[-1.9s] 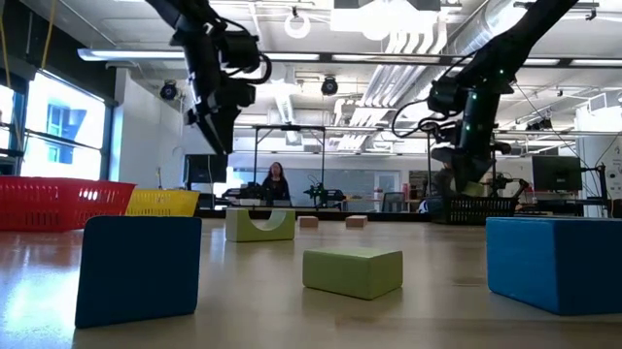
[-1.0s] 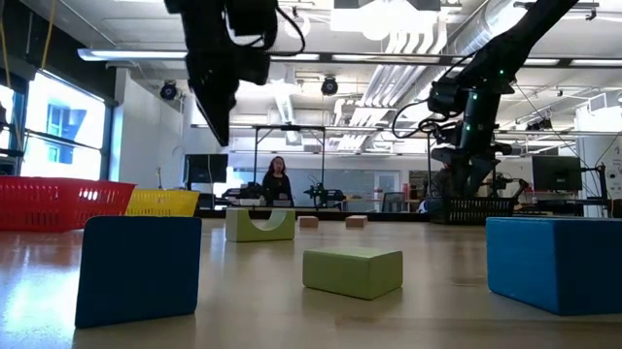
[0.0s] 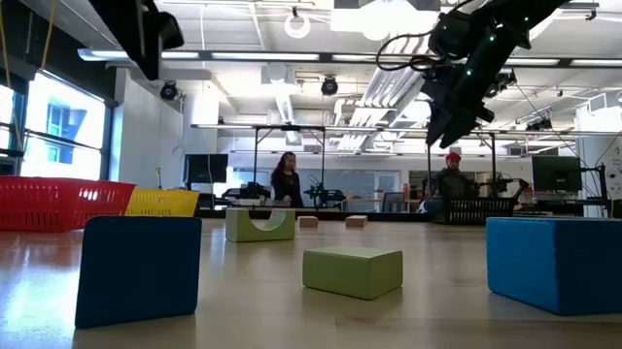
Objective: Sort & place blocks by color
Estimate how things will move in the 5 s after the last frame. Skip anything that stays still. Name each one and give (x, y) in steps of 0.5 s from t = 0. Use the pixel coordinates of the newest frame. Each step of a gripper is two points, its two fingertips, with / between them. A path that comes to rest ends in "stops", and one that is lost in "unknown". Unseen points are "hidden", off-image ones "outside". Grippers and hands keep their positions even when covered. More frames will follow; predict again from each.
robot's left gripper: (162, 86)/(150, 73) (97, 67)/(70, 45) outside outside outside outside outside outside outside outside outside
robot's right gripper: (428, 145)/(440, 148) (419, 140)/(432, 145) (413, 133)/(427, 142) (411, 129)/(425, 138) (411, 125)/(424, 136) (411, 125)/(424, 135) (410, 124)/(424, 135) (410, 124)/(424, 135) (410, 123)/(424, 134) (415, 114)/(426, 128) (426, 108)/(436, 125)

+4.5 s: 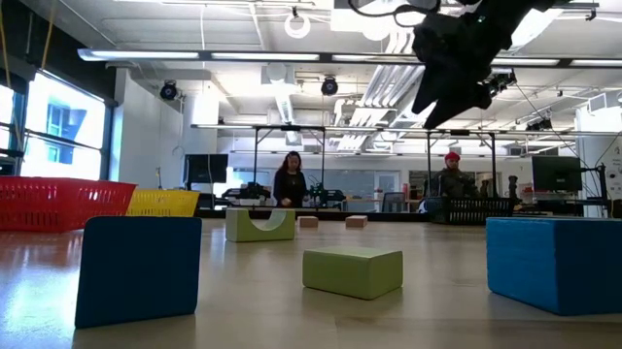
flat blue block: hidden hidden hidden (97, 88) (76, 154) (78, 178) hidden hidden hidden hidden hidden
robot's left gripper: outside outside (31, 120)/(5, 123) (109, 98)/(102, 101) (85, 163)/(78, 168) (82, 186)/(73, 190) (89, 187)/(76, 193) (111, 165)/(101, 165) (123, 143)/(110, 139) (123, 143)/(110, 139) (130, 142)/(117, 140)
robot's right gripper: (415, 114)/(426, 128) (426, 108)/(436, 125) (458, 130)/(471, 142) (460, 133)/(472, 143) (463, 132)/(475, 144) (484, 135)/(493, 147) (494, 138)/(498, 149) (509, 158)/(488, 162) (545, 200)/(505, 198) (550, 232)/(507, 224) (544, 238)/(528, 234)

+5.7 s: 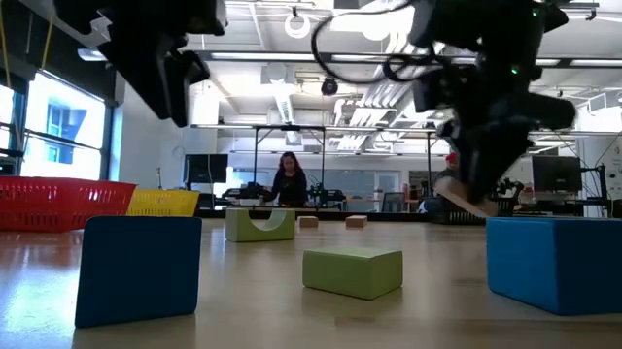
flat wooden block: (466, 199) (383, 138) (335, 85) (321, 55) (310, 30) (307, 25) (299, 39) (261, 103) (216, 141) (183, 154) (169, 164)
robot's left gripper: (191, 130)/(178, 126) (233, 108)/(224, 101) (257, 90)/(250, 79) (302, 51)/(304, 29) (317, 27)/(320, 3) (319, 22)/(322, 9) (315, 28)/(317, 21) (269, 99)/(271, 100) (222, 133)/(225, 136) (184, 142)/(190, 145) (167, 164)/(172, 168)
robot's right gripper: (471, 203)/(464, 201) (380, 145)/(381, 146) (333, 88)/(336, 94) (315, 52)/(318, 60) (305, 24)/(308, 34) (305, 21)/(307, 31) (304, 18)/(310, 40) (312, 39)/(318, 65) (319, 49)/(324, 75) (327, 42)/(330, 71) (327, 41)/(331, 71)

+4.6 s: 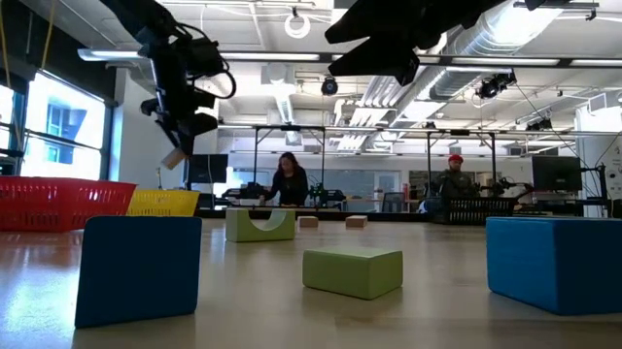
flat wooden block: (177, 155) (167, 167) (156, 178) hidden hidden hidden hidden hidden hidden hidden hidden
thick blue block: (562, 265) (562, 265) (562, 265) (562, 265) (562, 265) (562, 265) (562, 265) (555, 259) (461, 206) (365, 111) (305, 8)
robot's left gripper: (179, 145)/(185, 148) (166, 166)/(171, 170) (165, 167)/(170, 172) (163, 166)/(171, 175) (175, 158)/(183, 163) (206, 139)/(213, 135) (180, 134)/(178, 129) (169, 130)/(163, 123) (173, 123)/(163, 114) (200, 106)/(188, 92) (252, 69)/(244, 48)
robot's right gripper: (328, 42)/(331, 70) (327, 41)/(331, 72) (347, 65)/(351, 97) (406, 33)/(392, 79) outside/(436, 62) (566, 70)/(476, 127) (589, 199)/(484, 218) (584, 265)/(511, 265) (472, 219)/(446, 227) (329, 71)/(325, 91) outside/(297, 8)

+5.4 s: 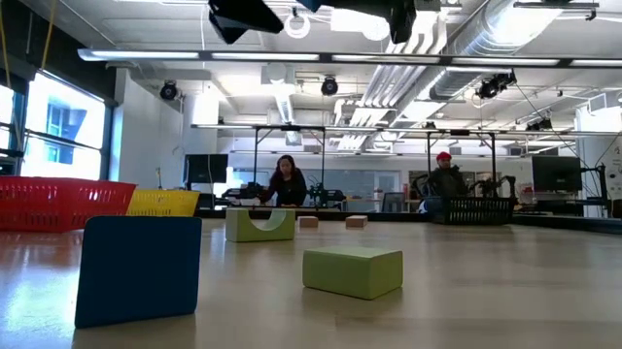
robot's left gripper: (284, 36)/(278, 9) (296, 21)/outside (298, 15)/outside (301, 19)/outside (307, 4)/outside outside outside outside outside (295, 5)/outside (270, 29)/(265, 16)

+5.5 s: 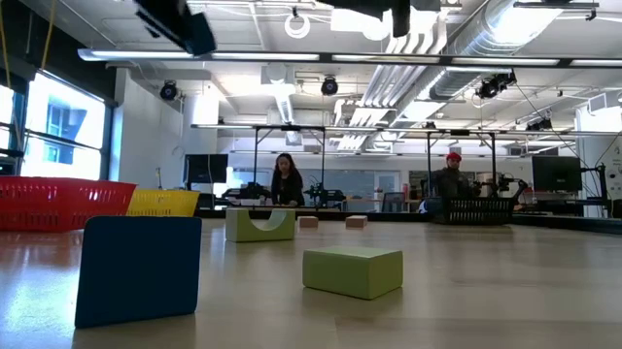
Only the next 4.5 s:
thick blue block: (197, 35) (157, 82) (116, 128) (94, 158) hidden hidden hidden hidden hidden hidden
robot's left gripper: (197, 54)/(193, 47) (117, 109)/(114, 109) (84, 153)/(82, 155) (89, 161)/(90, 163) (86, 163)/(88, 164) (86, 163)/(88, 164) (92, 163)/(94, 164) (109, 163)/(111, 162) stops
robot's right gripper: outside outside/(304, 26) (286, 45)/(300, 62) (302, 71)/(316, 84) (310, 119)/(326, 128) (313, 160)/(330, 169) (346, 191)/(367, 197) (346, 200)/(368, 206) (343, 217)/(365, 224) (355, 226)/(377, 229)

